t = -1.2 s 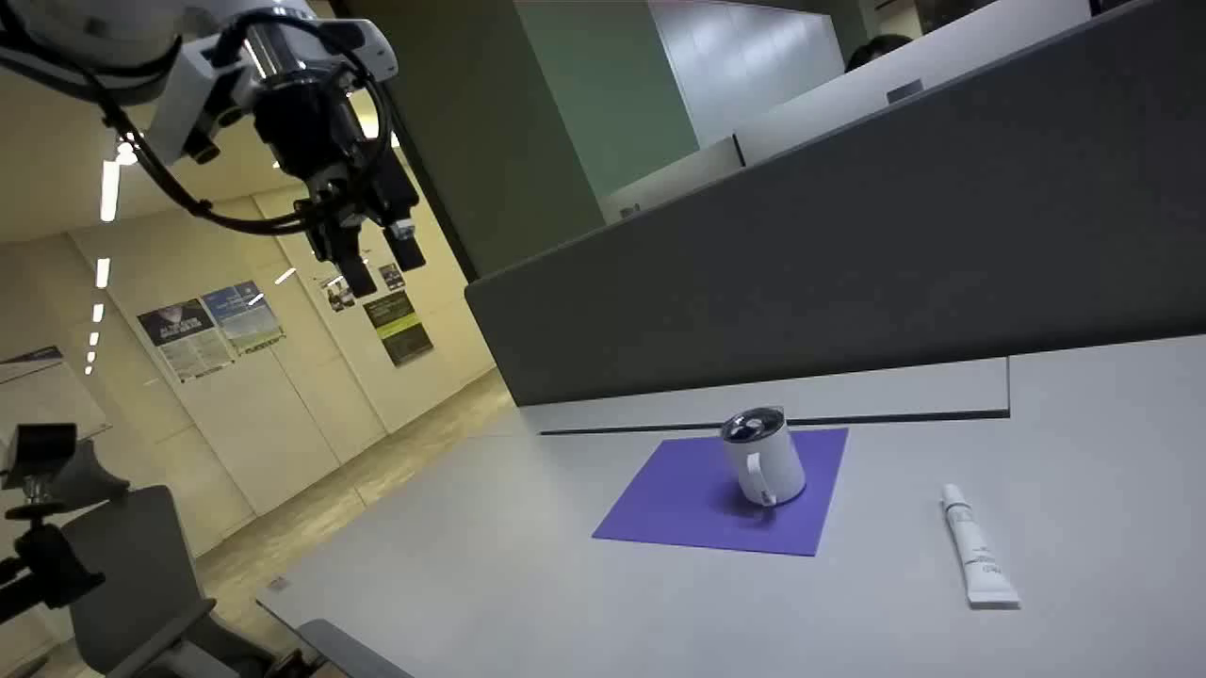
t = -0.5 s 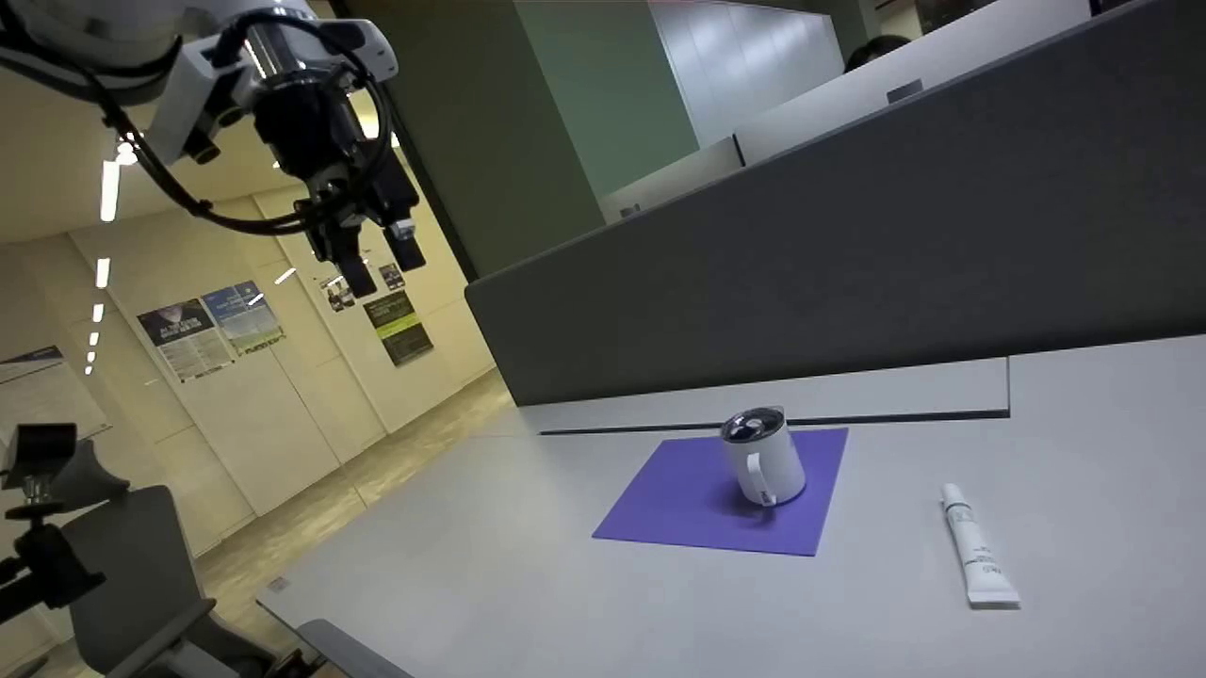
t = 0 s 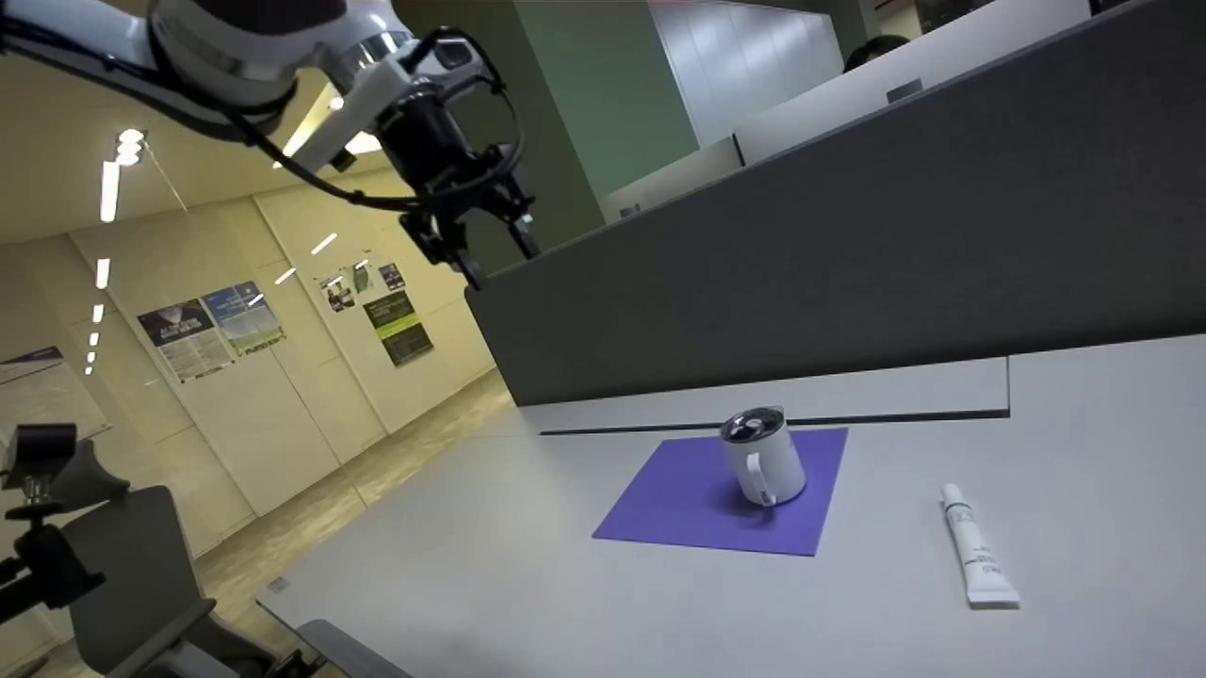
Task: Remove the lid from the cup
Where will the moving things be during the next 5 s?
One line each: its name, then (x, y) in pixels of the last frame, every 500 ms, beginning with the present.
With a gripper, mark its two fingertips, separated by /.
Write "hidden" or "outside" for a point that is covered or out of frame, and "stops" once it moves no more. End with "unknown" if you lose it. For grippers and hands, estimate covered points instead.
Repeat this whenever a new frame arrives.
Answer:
gripper: (533, 254)/(484, 284) (650, 302)/(633, 314) (691, 327)/(690, 327) (692, 325)/(692, 325) (720, 351)/(720, 352) (739, 392)/(739, 393) (747, 422)/(746, 422) (746, 428)/(745, 429) (756, 421)/(756, 421) (758, 405)/(758, 405) (726, 419)/(726, 419)

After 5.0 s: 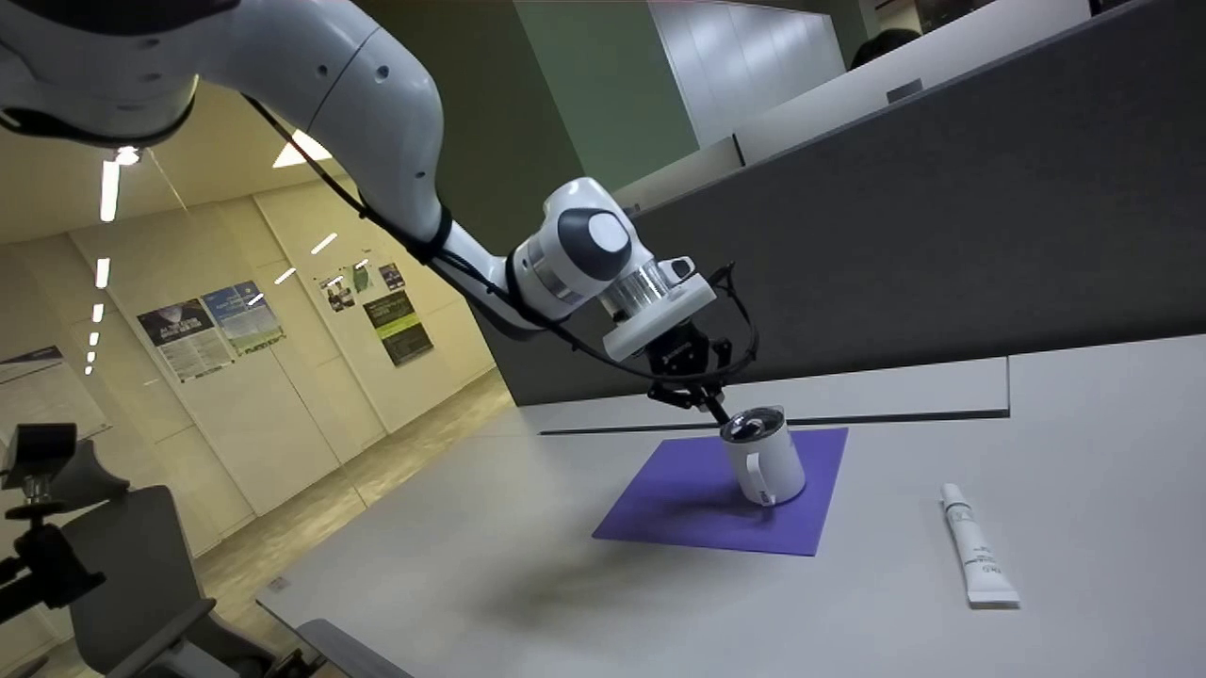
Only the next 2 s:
gripper: (726, 419)/(726, 419) (738, 432)/(738, 432) (746, 433)/(746, 433) (751, 431)/(751, 431) (754, 422)/(754, 422)

